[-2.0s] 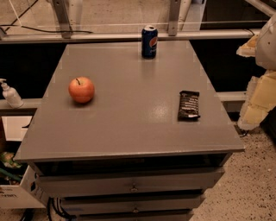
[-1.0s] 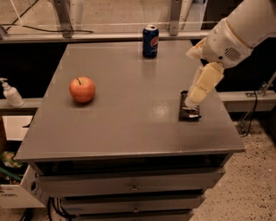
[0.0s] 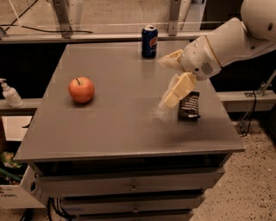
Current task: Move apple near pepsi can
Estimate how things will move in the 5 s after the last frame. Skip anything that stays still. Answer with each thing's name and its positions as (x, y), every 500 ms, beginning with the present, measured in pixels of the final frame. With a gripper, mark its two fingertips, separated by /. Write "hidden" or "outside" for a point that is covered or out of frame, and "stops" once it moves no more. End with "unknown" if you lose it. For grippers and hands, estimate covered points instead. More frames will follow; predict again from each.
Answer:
robot gripper: (162, 107)/(159, 61) (161, 107)/(157, 63) (159, 107)/(154, 66) (142, 108)/(140, 69) (110, 110)/(116, 72) (96, 116)/(105, 76) (84, 112)/(90, 73) (74, 106)/(76, 67) (68, 101)/(69, 67) (67, 101)/(68, 73) (66, 96)/(68, 71)

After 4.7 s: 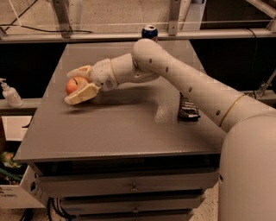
red apple: (79, 89) (79, 83) (90, 72) (92, 73) (99, 77) (114, 71) (125, 67) (133, 64) (145, 56) (158, 45) (164, 40)
robot gripper: (67, 101)/(68, 75) (66, 93)/(69, 69) (76, 81)/(80, 57) (78, 82)/(82, 59) (85, 85)/(88, 63) (100, 78)/(105, 56) (111, 74)/(117, 52) (119, 69)/(127, 49) (131, 60)/(141, 41) (145, 48)/(156, 31) (151, 41)/(162, 26)

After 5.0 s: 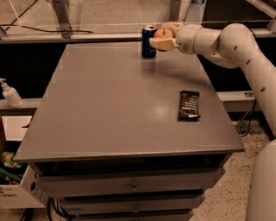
red apple: (164, 40) (165, 44) (164, 48) (159, 51) (161, 52) (163, 53) (163, 52) (165, 52) stops
robot gripper: (151, 41)/(162, 26) (152, 45)/(163, 30) (152, 50)/(163, 35) (147, 52)/(158, 38) (149, 54)/(160, 40) (151, 55)/(162, 41) (151, 55)/(164, 41) (148, 65)/(173, 38) (153, 65)/(179, 37) (158, 65)/(186, 36) (167, 67)/(196, 38)

